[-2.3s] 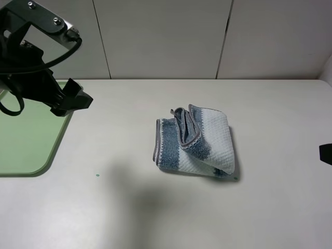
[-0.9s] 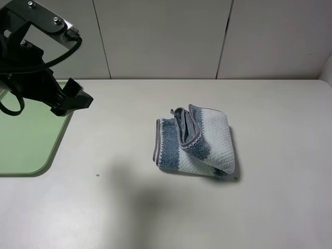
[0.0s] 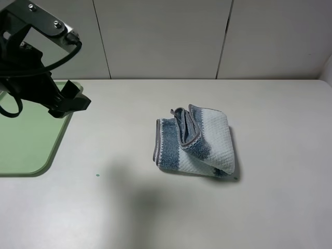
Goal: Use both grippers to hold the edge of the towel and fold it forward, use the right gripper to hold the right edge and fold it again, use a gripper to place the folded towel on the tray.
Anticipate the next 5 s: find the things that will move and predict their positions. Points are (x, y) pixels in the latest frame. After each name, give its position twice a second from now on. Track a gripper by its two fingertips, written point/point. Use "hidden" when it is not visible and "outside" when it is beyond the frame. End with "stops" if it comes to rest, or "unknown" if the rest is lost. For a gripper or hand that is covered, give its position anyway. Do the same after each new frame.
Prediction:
left gripper: (62, 117)/(87, 108) (97, 89)/(117, 85) (132, 87)/(174, 87) (154, 108)/(198, 101) (159, 128)/(202, 118) (155, 138)/(197, 130) (150, 145)/(191, 139) (145, 146)/(185, 144) (148, 147)/(186, 144) (157, 144)/(178, 142) (163, 143)/(171, 142)

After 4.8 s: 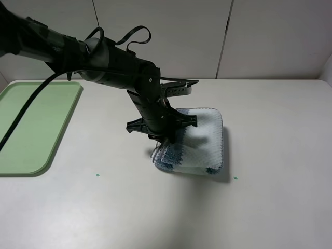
blue and white towel: (189, 142) (189, 142) (188, 143) (190, 143) (189, 142) (187, 141) (178, 138) (156, 130) (120, 115) (83, 99) (56, 96)
left gripper: (163, 143)/(172, 142) (163, 143)/(171, 143) (156, 146)/(173, 145) (150, 145)/(179, 143) (154, 143)/(176, 142) (162, 141)/(170, 141) (155, 131)/(163, 131) (144, 112)/(151, 113) (107, 95)/(115, 97) (70, 79)/(77, 81) (42, 78)/(49, 79)

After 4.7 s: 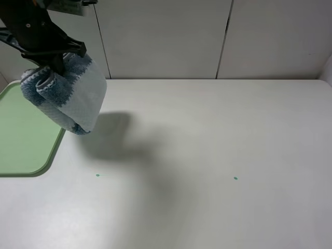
blue and white towel: (66, 92) (48, 98) (31, 104) (22, 111) (20, 119) (16, 124) (14, 126) stops
left gripper: (53, 72)/(60, 74) (33, 82)/(40, 84) (12, 93)/(20, 94) (3, 104)/(11, 105) (1, 113)/(10, 114) (0, 110)/(6, 111) (0, 104)/(2, 104) outside outside outside outside

